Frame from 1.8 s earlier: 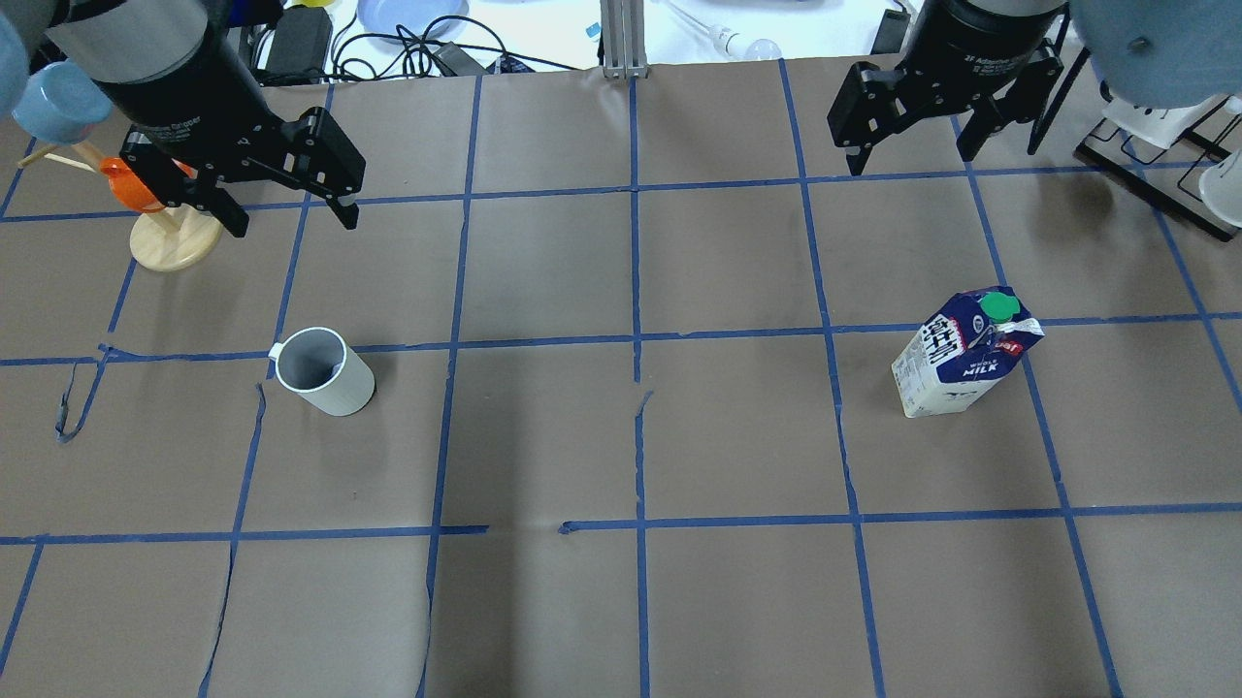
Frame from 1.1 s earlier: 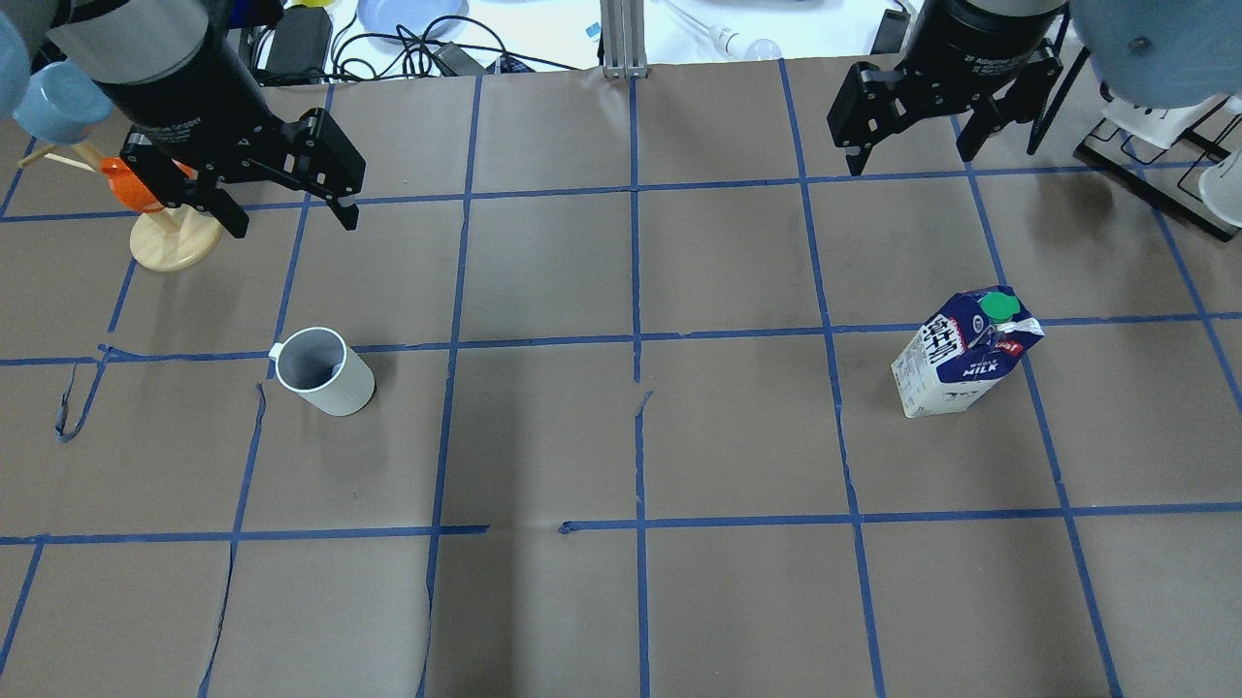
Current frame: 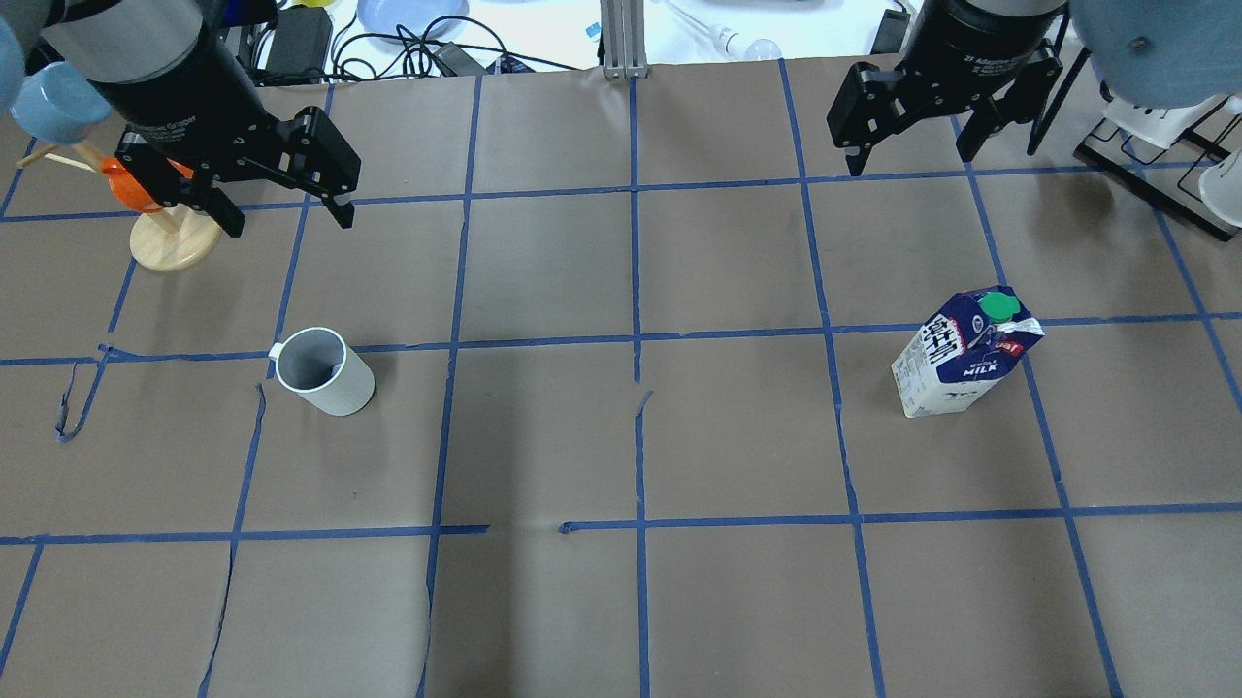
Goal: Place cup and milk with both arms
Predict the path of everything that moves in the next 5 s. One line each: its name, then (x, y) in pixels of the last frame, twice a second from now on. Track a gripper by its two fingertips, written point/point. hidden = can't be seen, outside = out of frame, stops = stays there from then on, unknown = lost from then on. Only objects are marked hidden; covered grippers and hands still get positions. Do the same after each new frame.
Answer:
robot's left gripper: (244, 229)/(345, 219) (245, 229)/(346, 219) (250, 229)/(350, 219) (242, 229)/(343, 219) (228, 237)/(327, 224) (207, 261)/(301, 243) (197, 328)/(279, 300) (224, 379)/(300, 351) (245, 379)/(316, 353) (261, 393)/(328, 368) (286, 391)/(315, 380)

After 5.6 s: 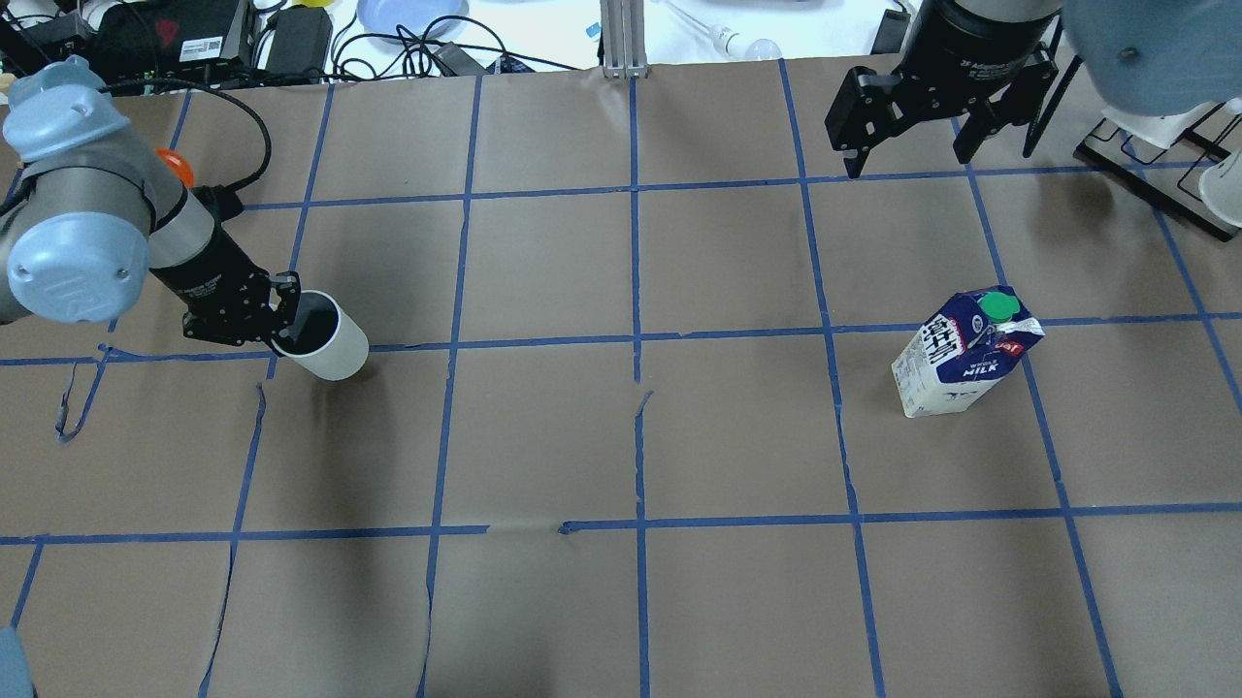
white mug: (320, 335) (398, 298) (477, 261) (555, 256) (615, 279) (636, 291) stops
robot's left gripper: (286, 348)/(289, 347) (318, 269)/(322, 267) (427, 251)/(430, 249) (533, 273)/(536, 270) (603, 299)/(606, 296) (620, 316)/(623, 312) (598, 308)/(636, 266) (533, 260)/(593, 212) (399, 217)/(479, 184) (296, 204)/(386, 175) (271, 217)/(363, 189)
robot's right gripper: (854, 168)/(955, 155) (854, 168)/(955, 155) (853, 168)/(954, 156) (854, 168)/(954, 156) (853, 170)/(953, 157) (852, 173)/(952, 160) (853, 184)/(951, 172) (907, 234)/(999, 225) (958, 305)/(1040, 295) (965, 333)/(1028, 324) (977, 328)/(1008, 324)

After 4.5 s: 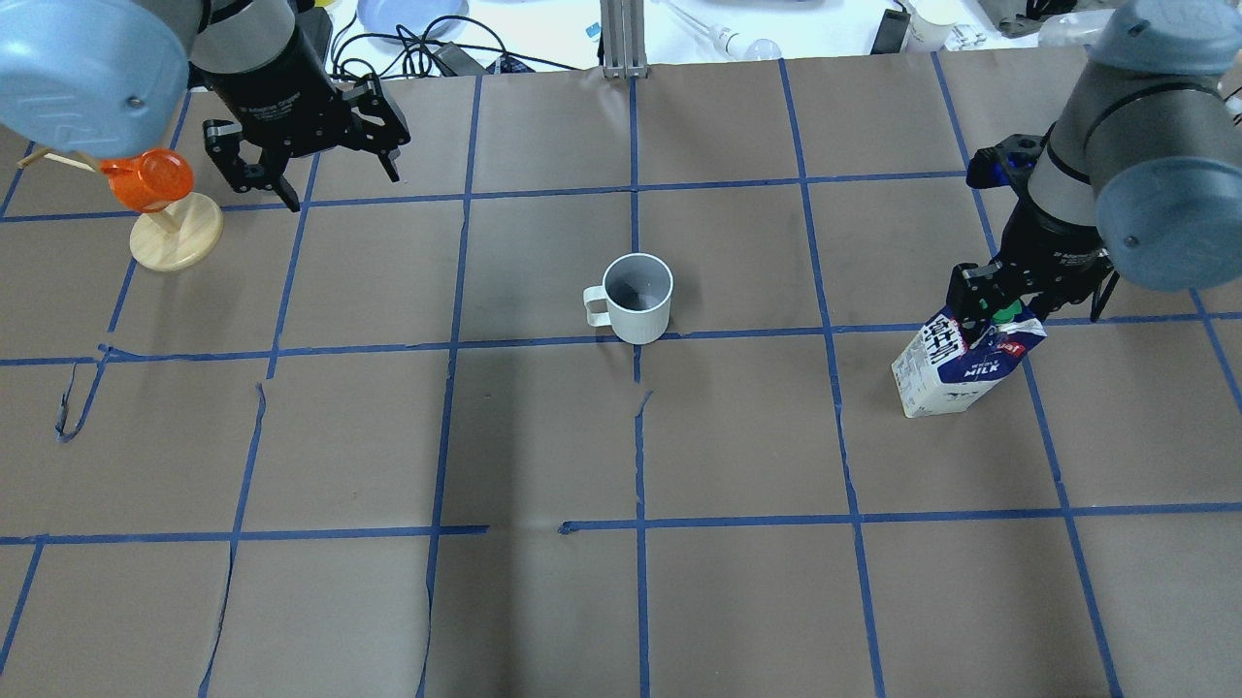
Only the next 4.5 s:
blue and white milk carton: (965, 353) (971, 345) (940, 290) (843, 275) (747, 260) (726, 265) stops
robot's left gripper: (301, 204)/(390, 175) (271, 215)/(363, 186) (268, 227)/(360, 199) (263, 225)/(357, 196) (256, 220)/(352, 202) (257, 223)/(354, 209) (262, 225)/(358, 212) (255, 219)/(354, 207) (250, 217)/(350, 207) (255, 225)/(353, 218)
robot's right gripper: (963, 332)/(1031, 322) (977, 331)/(1009, 326) (940, 261)/(971, 257) (802, 198)/(832, 197) (728, 220)/(759, 220) (709, 247)/(743, 245) (700, 208)/(775, 205) (753, 141)/(846, 144) (819, 140)/(925, 147) (857, 151)/(966, 145)

